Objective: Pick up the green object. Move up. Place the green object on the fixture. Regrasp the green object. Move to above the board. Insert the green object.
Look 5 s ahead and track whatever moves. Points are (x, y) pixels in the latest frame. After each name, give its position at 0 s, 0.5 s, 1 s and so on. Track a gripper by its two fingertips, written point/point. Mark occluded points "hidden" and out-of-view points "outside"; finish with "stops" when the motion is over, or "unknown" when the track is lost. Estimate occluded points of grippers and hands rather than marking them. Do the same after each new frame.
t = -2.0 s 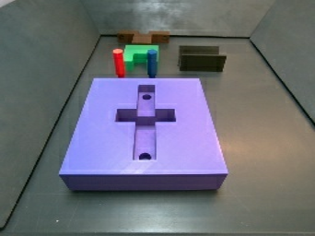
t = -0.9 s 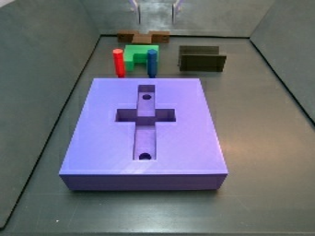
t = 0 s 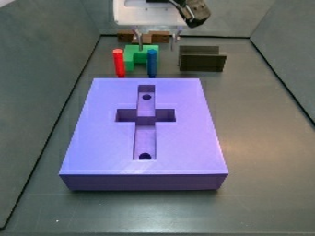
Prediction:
green U-shaped block: (141, 56) (141, 56) (141, 56) (143, 56) (143, 57) (143, 58) (142, 49) (142, 38) (150, 36) (164, 35) (175, 33)
gripper: (172, 49)/(142, 49) (171, 61)/(142, 60) (169, 66)/(141, 64) (163, 67)/(146, 66) (161, 68)/(148, 67) (162, 69)/(149, 68) (160, 68)/(148, 67) (161, 49)/(147, 49) (172, 44)/(158, 44) (186, 38)/(172, 38) (199, 31)/(184, 31)

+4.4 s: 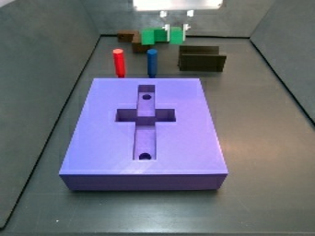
green U-shaped block: (162, 35) (173, 33) (184, 31) (194, 32) (201, 37) (204, 44) (201, 48) stops
gripper: (184, 40)/(169, 40) (196, 32)/(181, 32) (207, 28)/(192, 29) (218, 26)/(202, 27) (226, 34)/(211, 35) (229, 41)/(214, 42) (223, 48)/(209, 48) (237, 36)/(204, 37) (246, 25)/(212, 26) (246, 24)/(214, 24) (245, 21)/(213, 21)

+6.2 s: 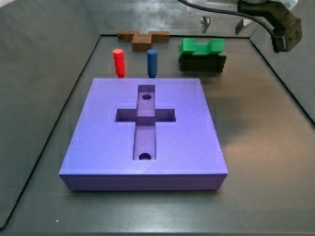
gripper: (236, 31)/(204, 29) (236, 40)/(205, 39) (231, 50)/(202, 48) (229, 51)/(200, 48) (228, 52)/(199, 48) (221, 50)/(208, 49) (222, 50)/(209, 49) (223, 48)/(210, 46) (232, 15)/(217, 13) outside outside

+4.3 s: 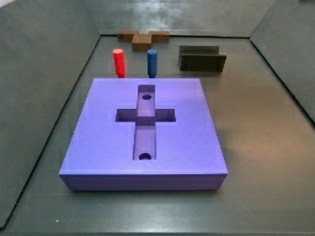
green U-shaped block: hidden hidden hidden hidden hidden (144, 28) (149, 70) (147, 88) (145, 90) (142, 93) (143, 95)
gripper: outside outside outside outside outside (188, 19)/(160, 20) (186, 68)/(161, 69) (182, 85)/(159, 85) (181, 87)/(157, 87) (178, 90)/(154, 90) (177, 93)/(154, 93)

